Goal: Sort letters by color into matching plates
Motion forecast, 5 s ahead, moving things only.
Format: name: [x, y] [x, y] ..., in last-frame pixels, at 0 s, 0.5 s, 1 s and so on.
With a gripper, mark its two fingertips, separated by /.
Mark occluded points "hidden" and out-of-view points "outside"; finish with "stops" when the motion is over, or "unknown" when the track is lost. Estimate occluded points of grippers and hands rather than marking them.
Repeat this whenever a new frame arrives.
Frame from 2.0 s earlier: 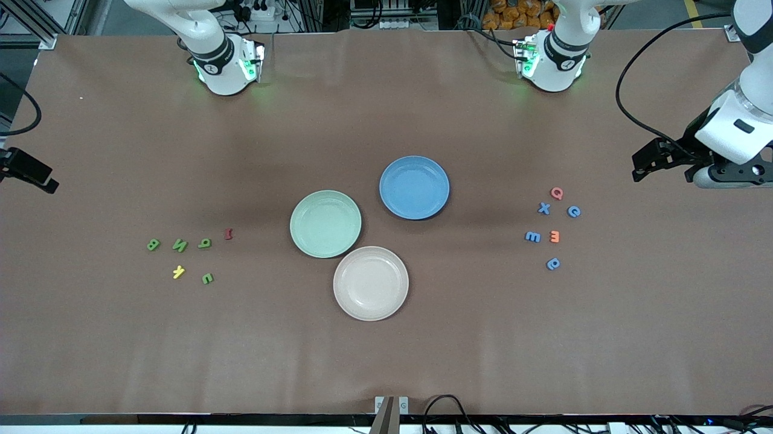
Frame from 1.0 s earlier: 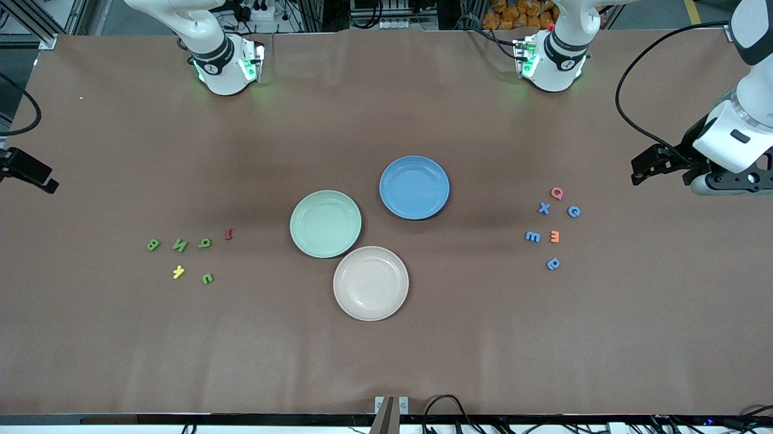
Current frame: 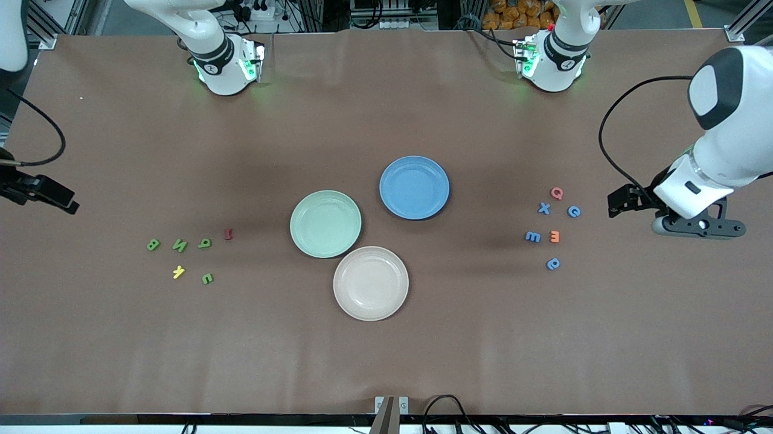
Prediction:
robot's left gripper: [611, 215]/[655, 218] [591, 230]/[631, 237] [579, 244]/[616, 253] [570, 250]/[604, 265] [565, 260]/[596, 280] [560, 263]/[588, 284] [553, 259]/[580, 280] [549, 258]/[570, 275] [544, 257]/[565, 272] [547, 262]/[558, 270] [548, 263]/[556, 269]
robot's right gripper: [30, 202]/[75, 210] [73, 218]/[111, 231] [122, 241]/[156, 254] [162, 260]/[193, 272] [179, 268]/[208, 280] [195, 273]/[222, 286] [197, 272]/[222, 285] [198, 269]/[223, 281] [202, 271]/[220, 281] stops

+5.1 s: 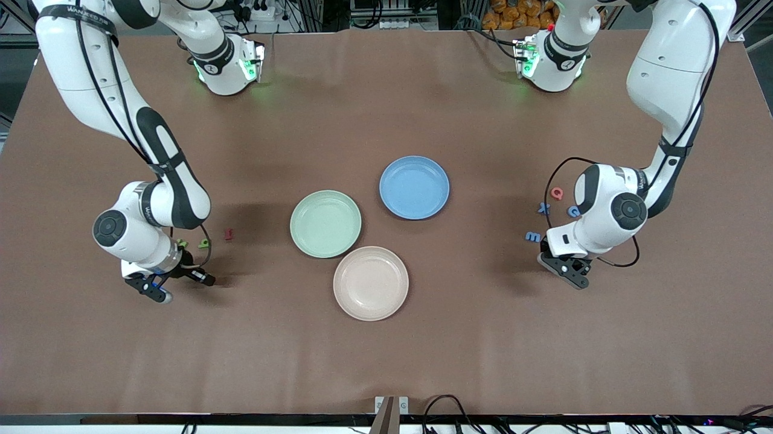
robot's left gripper: [546, 263]/[555, 269] [523, 256]/[533, 262] [506, 245]/[516, 250] [478, 232]/[488, 234] [452, 215]/[462, 216] [434, 202]/[444, 201] [419, 194]/[428, 191] [413, 194]/[422, 191] [413, 195]/[422, 192] [409, 198]/[427, 191] [407, 201]/[437, 191]
robot's right gripper: [197, 274]/[212, 282] [197, 274]/[212, 282] [196, 274]/[212, 282] [197, 275]/[211, 282] [198, 277]/[209, 282] [199, 277]/[208, 281] [199, 277]/[208, 281] [199, 278]/[208, 281] [198, 274]/[207, 277] [212, 263]/[222, 266] [247, 252]/[257, 256]

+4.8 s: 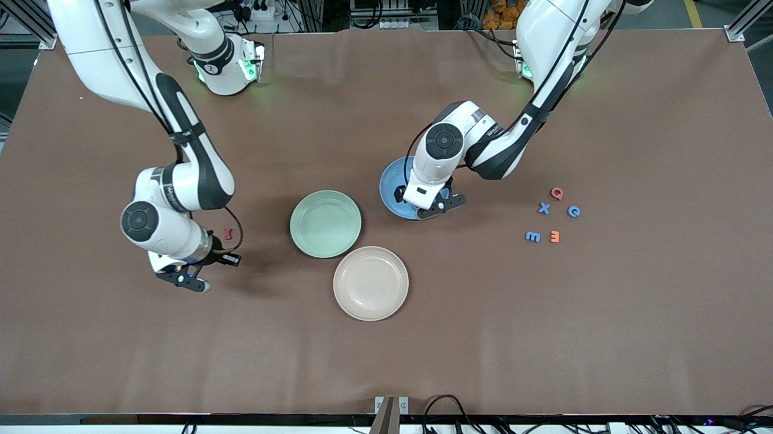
robot's left gripper: [405, 199]/[433, 190] [411, 201]/[440, 193] [430, 209]/[461, 201] [457, 215]/[489, 211] [484, 220]/[517, 222] [496, 223]/[528, 227] [513, 228]/[545, 233] [515, 230]/[546, 238] [519, 231]/[548, 239] stops
robot's right gripper: [227, 259]/[237, 262] [268, 245]/[278, 248] [299, 230]/[310, 233] [306, 224]/[321, 227] [295, 222]/[325, 230] [265, 234]/[295, 242] [225, 244]/[255, 253] [187, 249]/[217, 259] [177, 254]/[205, 265] [174, 252]/[201, 264] [178, 245]/[204, 256]

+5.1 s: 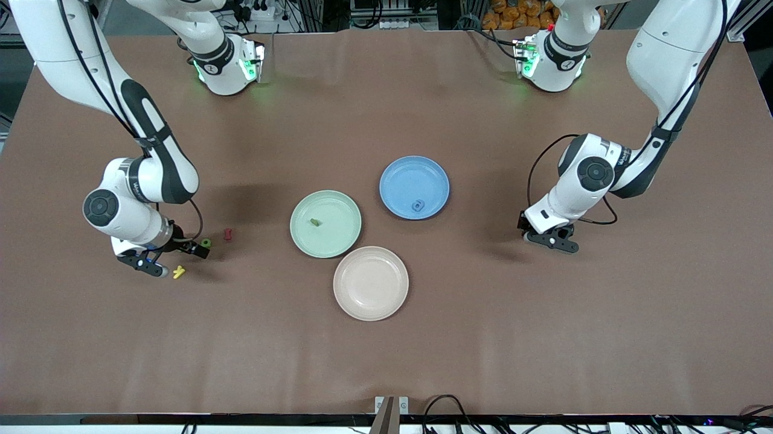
robot's left gripper: [524, 233]/[544, 239] [526, 235]/[539, 239] [526, 237]/[539, 241] [515, 235]/[528, 239] [496, 231]/[509, 234] [481, 227]/[494, 229] [461, 221]/[475, 222] [451, 219]/[465, 219] [437, 212]/[451, 212] [425, 207]/[439, 205] [410, 200]/[423, 198]
robot's right gripper: [179, 243]/[205, 254] [183, 242]/[209, 252] [187, 239]/[213, 249] [189, 238]/[216, 248] [192, 237]/[218, 247] [196, 240]/[215, 247] stops

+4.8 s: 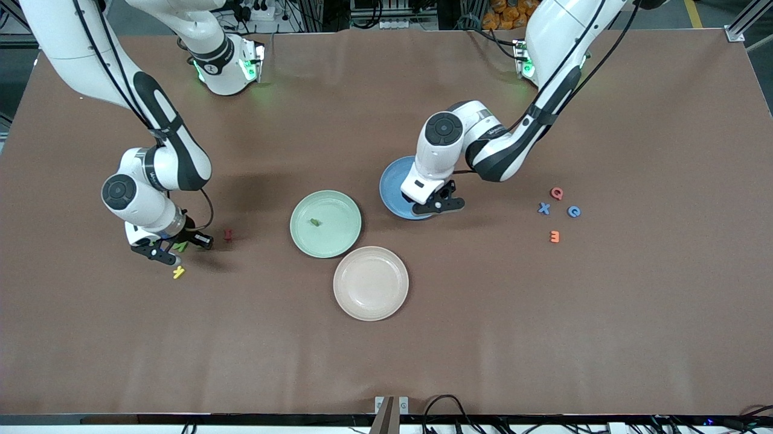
robot's left gripper: [417, 203]/[430, 201] [406, 200]/[419, 197] [396, 199]/[419, 194] [397, 204]/[426, 197] [417, 222]/[448, 216] [441, 224]/[475, 222] [465, 230]/[501, 228] [477, 232]/[515, 231] [500, 228]/[538, 229] [529, 228]/[567, 230] [541, 222]/[577, 226]
robot's right gripper: [199, 243]/[209, 246] [200, 243]/[208, 246] [200, 243]/[208, 246] [199, 244]/[207, 247] [194, 240]/[203, 243] [210, 239]/[220, 242] [238, 236]/[248, 239] [268, 227]/[278, 230] [300, 219]/[310, 221] [314, 218]/[324, 220] [306, 218]/[330, 224]

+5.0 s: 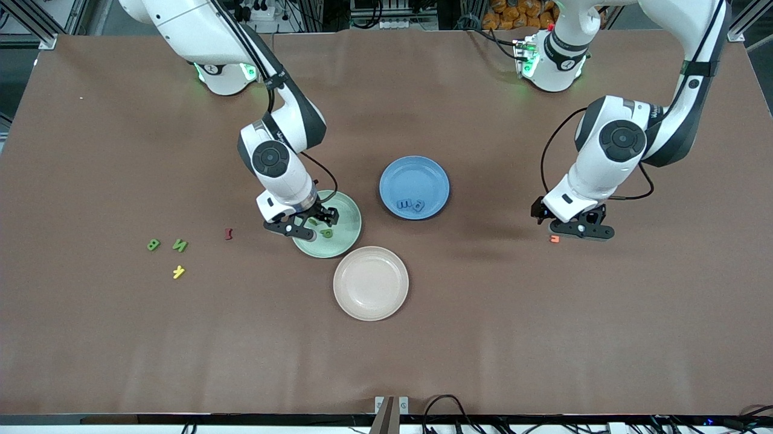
robot's left gripper: [540, 222]/[577, 226] [536, 216]/[570, 222] [537, 208]/[569, 218] [537, 208]/[569, 218] [531, 206]/[561, 215] [528, 203]/[558, 211] [527, 202]/[555, 210] [528, 203]/[553, 210] [532, 204]/[552, 210] [538, 207]/[547, 210] [536, 210]/[545, 213]
robot's right gripper: [307, 218]/[330, 223] [281, 227]/[311, 234] [233, 244]/[263, 252] [188, 249]/[214, 263] [166, 247]/[190, 264] [167, 241]/[189, 258] [171, 237]/[193, 253] stops

